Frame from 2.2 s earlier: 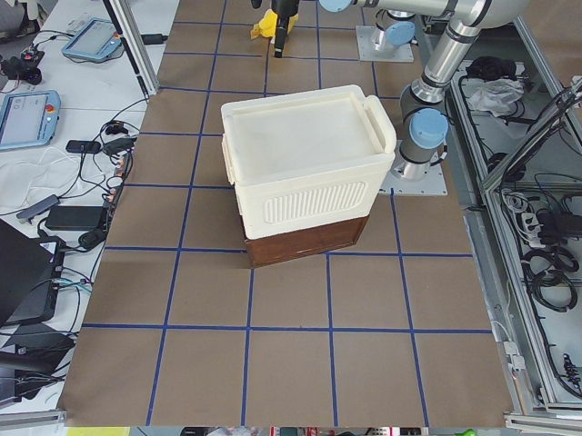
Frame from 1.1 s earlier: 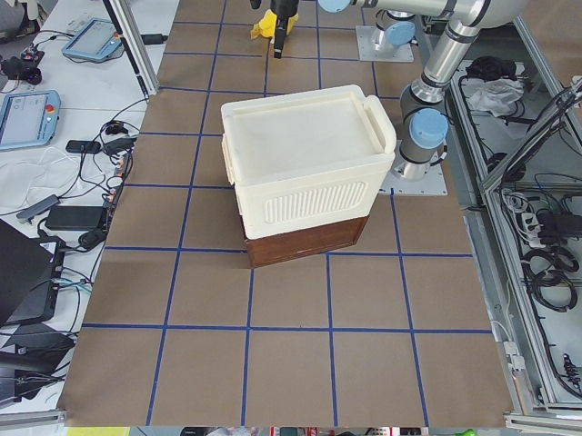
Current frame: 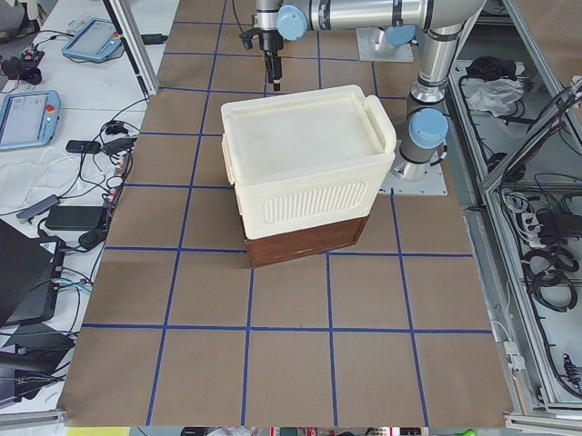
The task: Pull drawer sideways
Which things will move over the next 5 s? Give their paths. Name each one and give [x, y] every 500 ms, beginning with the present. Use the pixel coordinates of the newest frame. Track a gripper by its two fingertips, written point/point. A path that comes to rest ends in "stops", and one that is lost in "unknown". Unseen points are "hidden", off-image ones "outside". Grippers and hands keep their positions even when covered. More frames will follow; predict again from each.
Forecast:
black robot gripper: [276, 91]/[271, 84] [274, 106]/[268, 100] [272, 122]/[265, 116] [269, 137]/[262, 132] [270, 145]/[262, 139] [270, 151]/[263, 146] [271, 158]/[264, 153] stops

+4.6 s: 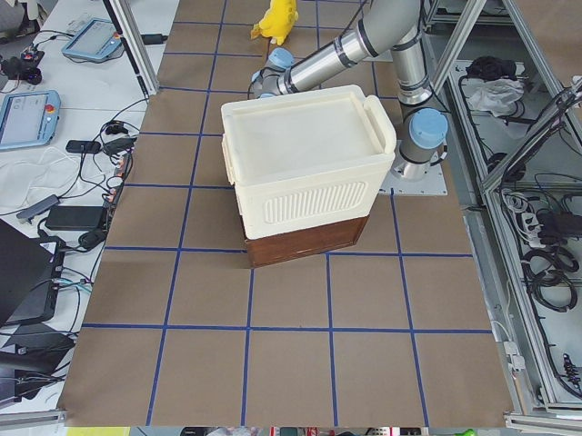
black robot gripper: [270, 160]/[265, 155] [270, 160]/[265, 156] [269, 160]/[265, 157] [269, 160]/[266, 157] [269, 160]/[266, 158] [269, 161]/[266, 158] [269, 160]/[265, 157] [269, 157]/[265, 154] [268, 154]/[265, 151] [268, 151]/[264, 149] [268, 148]/[264, 145]

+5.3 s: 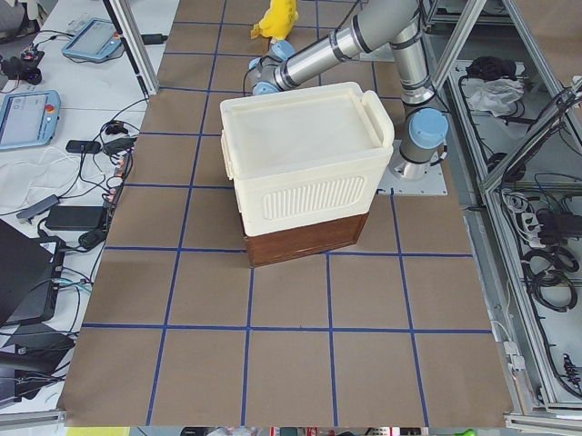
black robot gripper: [267, 146]/[264, 144] [267, 142]/[263, 139] [267, 138]/[262, 135] [267, 135]/[261, 131] [267, 132]/[260, 127] [267, 131]/[260, 125] [267, 117]/[260, 112] [265, 97]/[259, 93] [259, 73]/[262, 68] [267, 55]/[268, 51] [269, 55]/[270, 50]

